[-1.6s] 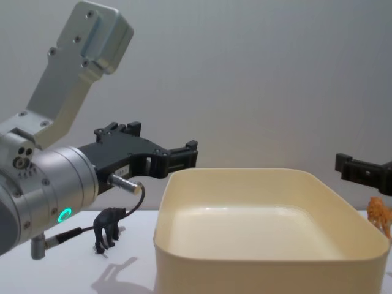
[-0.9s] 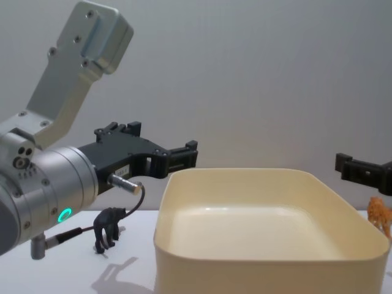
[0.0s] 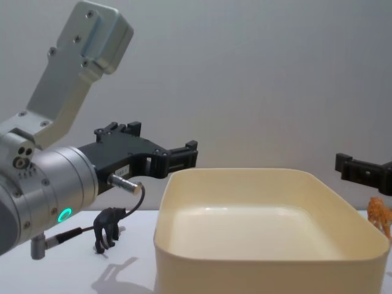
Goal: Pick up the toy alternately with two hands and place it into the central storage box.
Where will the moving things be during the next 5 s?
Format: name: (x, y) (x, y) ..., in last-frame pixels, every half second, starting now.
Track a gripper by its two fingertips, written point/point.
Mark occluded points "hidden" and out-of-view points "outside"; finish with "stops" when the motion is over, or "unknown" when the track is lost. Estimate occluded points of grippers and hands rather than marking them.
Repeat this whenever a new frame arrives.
orange striped toy tiger: (382, 217) (382, 217) (382, 217) (382, 217) (382, 217) (382, 217) (381, 217) (386, 215) (391, 192) (378, 160) (324, 185)
right gripper: (341, 162)/(391, 156) outside outside outside (376, 212)/(391, 207) (363, 219)/(391, 216) (374, 227)/(391, 223) (377, 224)/(391, 221) outside outside (314, 154)/(336, 148)

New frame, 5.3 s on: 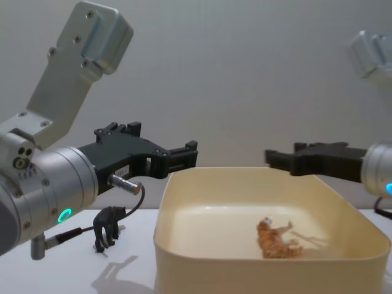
right gripper: (269, 157)/(299, 149) (266, 154)/(309, 143) (322, 143)/(370, 133) outside outside outside outside outside outside outside (329, 134)/(344, 131)

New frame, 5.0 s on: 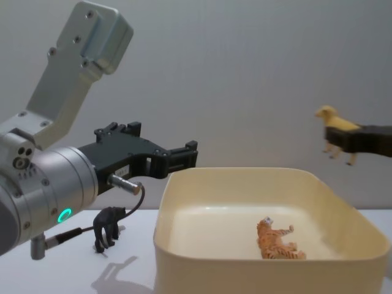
yellow toy dog: (339, 132) (293, 192) (275, 217) stops
left gripper: (192, 148)/(135, 129) (192, 148)/(135, 129) (191, 148)/(134, 129) (164, 149)/(105, 131) (131, 154)/(77, 140) (113, 173)/(67, 161) (106, 189)/(65, 178) (101, 203)/(64, 194) (101, 208)/(65, 198) (103, 211)/(69, 201) (108, 226)/(73, 214)
right gripper: (329, 134)/(344, 131) (272, 136)/(304, 131) (270, 128)/(312, 122) (309, 113)/(355, 107) (330, 105)/(377, 100) (336, 102)/(384, 97) stops

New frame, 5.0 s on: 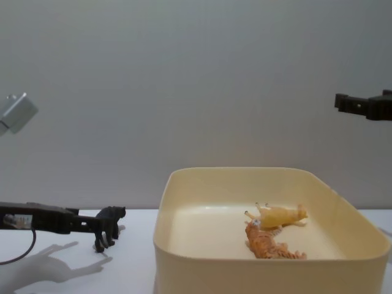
black toy panther: (108, 227) (108, 227) (108, 227) (108, 227) (108, 225) (106, 219) (121, 198) (146, 168) (171, 137) (202, 128) (206, 235)
left gripper: (108, 226)/(73, 214) (104, 224)/(70, 216) (111, 221)/(79, 214) (118, 227)/(86, 218) (114, 227)/(98, 222) (106, 222)/(95, 219) (117, 202)/(109, 199) (142, 172)/(134, 169) (166, 142)/(158, 139) (197, 134)/(190, 130) (204, 183)/(192, 173)

